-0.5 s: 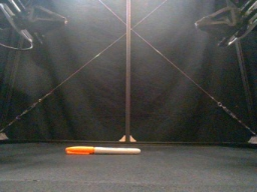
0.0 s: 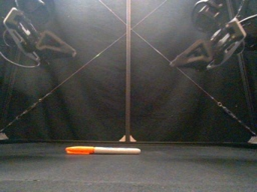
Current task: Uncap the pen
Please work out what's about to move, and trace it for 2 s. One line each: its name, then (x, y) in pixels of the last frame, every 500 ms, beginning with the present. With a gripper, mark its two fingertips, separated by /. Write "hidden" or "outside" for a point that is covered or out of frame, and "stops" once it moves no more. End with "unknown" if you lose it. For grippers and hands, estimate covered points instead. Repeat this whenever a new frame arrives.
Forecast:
marker pen with orange cap: (103, 151) (103, 151) (105, 146) (108, 138) (112, 118)
robot's left gripper: (67, 48)/(66, 47) (71, 76)/(62, 65) (68, 84)/(59, 72) (80, 96)/(73, 87) (94, 105)/(91, 99)
robot's right gripper: (178, 57)/(178, 58) (142, 106)/(140, 110) (133, 138)/(132, 138) (134, 121)/(133, 122) (137, 102)/(137, 104)

